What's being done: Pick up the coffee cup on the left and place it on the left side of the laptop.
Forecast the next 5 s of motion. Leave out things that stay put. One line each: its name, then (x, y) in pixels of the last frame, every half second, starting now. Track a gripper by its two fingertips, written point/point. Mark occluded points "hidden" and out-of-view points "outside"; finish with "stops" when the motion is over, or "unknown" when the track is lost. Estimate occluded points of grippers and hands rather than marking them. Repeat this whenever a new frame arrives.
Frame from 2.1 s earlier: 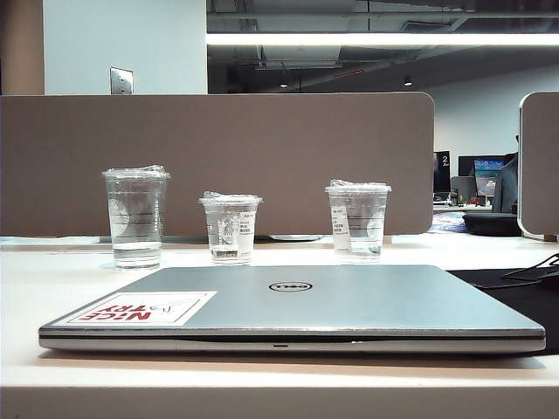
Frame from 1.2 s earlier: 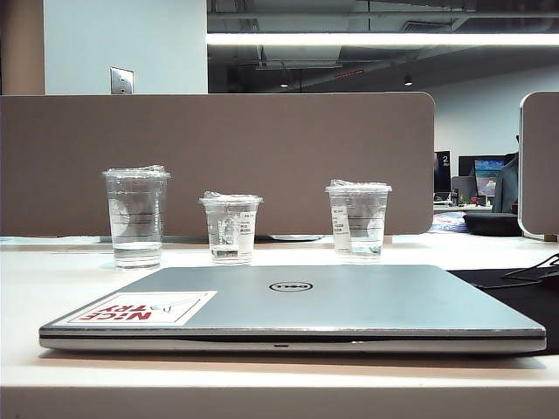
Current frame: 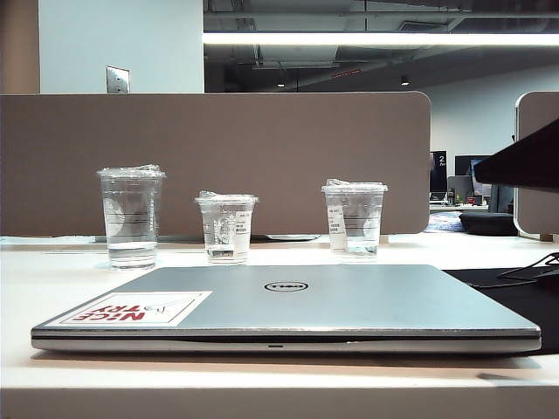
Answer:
tall clear plastic Starbucks cup: (135, 216) (135, 216) (135, 216) (135, 216) (135, 216) (135, 216) (135, 216) (137, 217) (140, 217) (133, 215) (104, 171)
robot's left gripper: outside outside/(31, 132) (56, 229)/(107, 228) (89, 256)/(133, 255) (109, 255)/(149, 256) (120, 248)/(158, 252) (120, 247)/(159, 251) (127, 246)/(163, 250) (140, 248)/(161, 252) (139, 244)/(157, 247) (124, 192)/(139, 194)

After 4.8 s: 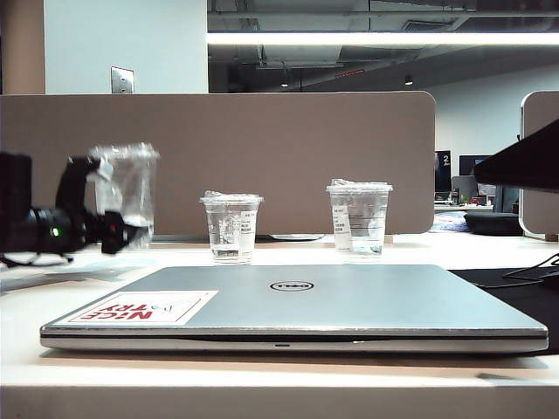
tall clear plastic Starbucks cup: (125, 196) (81, 146) (44, 115) (51, 131) (80, 174) (97, 200) (111, 211) (112, 215) (98, 218) (85, 220) (105, 218)
robot's left gripper: (131, 222)/(147, 226) (101, 177)/(115, 179) (53, 144)/(73, 146) (61, 189)/(85, 191) (79, 242)/(103, 244) (105, 244)/(127, 244) (119, 259)/(139, 259) (119, 267)/(139, 267) (105, 271)/(136, 271) (72, 280)/(108, 280) (89, 272)/(125, 269)

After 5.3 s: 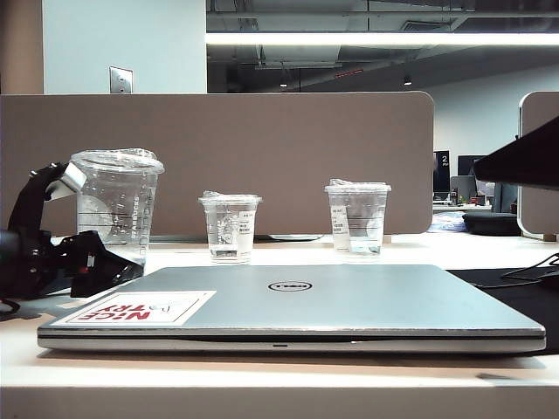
robot's left gripper: (108, 274)/(142, 273) (102, 278)/(142, 281) (62, 295)/(107, 300) (7, 259)/(8, 259) outside outside (7, 195)/(11, 195) (7, 195)/(11, 195) outside outside outside
robot's right gripper: (482, 171)/(482, 171) (482, 171)/(482, 171) (482, 171)/(482, 171) (482, 171)/(482, 171) (526, 153)/(526, 153) outside stops

